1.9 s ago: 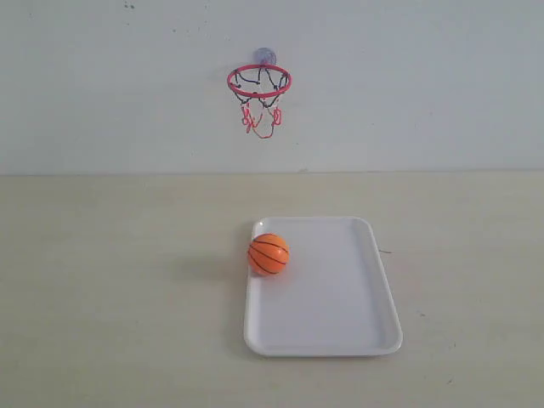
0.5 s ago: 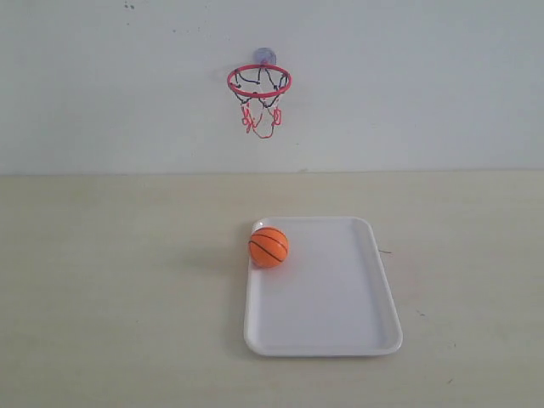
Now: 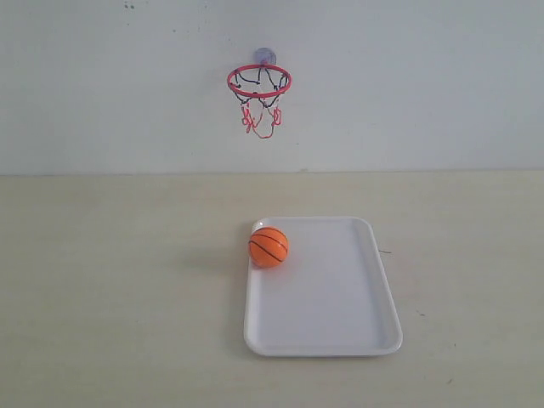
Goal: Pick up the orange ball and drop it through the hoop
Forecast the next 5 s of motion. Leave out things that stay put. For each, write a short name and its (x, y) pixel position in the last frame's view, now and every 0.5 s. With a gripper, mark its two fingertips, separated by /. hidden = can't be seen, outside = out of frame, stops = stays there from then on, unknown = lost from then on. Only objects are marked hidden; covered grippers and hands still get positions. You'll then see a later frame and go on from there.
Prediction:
orange mini basketball: (269, 247) (269, 247) (269, 247) (269, 247) (269, 247) (269, 247) (269, 247) (269, 247) (269, 246) (267, 206) (327, 162)
robot's right gripper: outside outside outside (309, 233)/(309, 233) (276, 238)/(322, 235) (256, 231)/(300, 233) (248, 232)/(289, 235) (249, 243)/(290, 246) (253, 243)/(286, 246) (247, 200)/(281, 202) (288, 154)/(323, 147)

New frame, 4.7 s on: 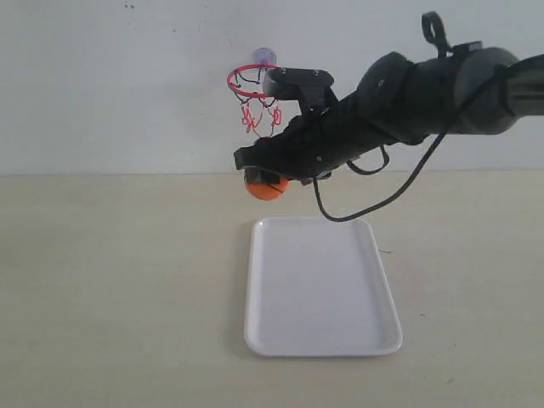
orange mini basketball: (266, 179) (367, 150) (409, 120) (364, 88) (320, 61) (285, 52) (275, 54) (271, 48) (263, 49) (260, 151) (240, 172)
robot's right gripper: (249, 177)/(284, 174) (345, 144)/(380, 136) (419, 105)/(457, 105) (357, 71)/(386, 77) (301, 50)/(326, 57) (268, 60)/(294, 60) (265, 51)/(291, 52) (260, 45)/(287, 46) (252, 48)/(280, 47) (253, 47)/(286, 54) (328, 27)/(328, 27)

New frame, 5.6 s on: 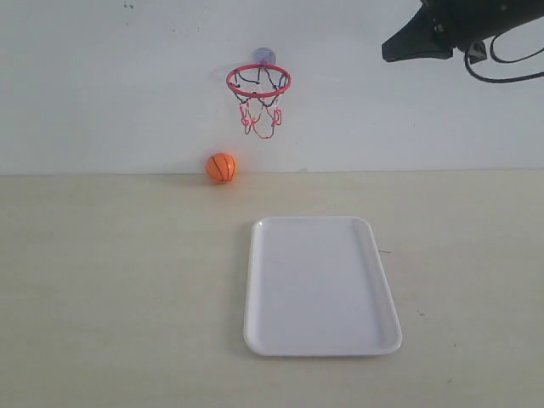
orange mini basketball: (221, 168) (205, 168) (189, 168) stops
robot's right gripper: (385, 53)/(385, 53) (411, 203)/(411, 203) (400, 174)/(400, 174) outside outside outside outside stops

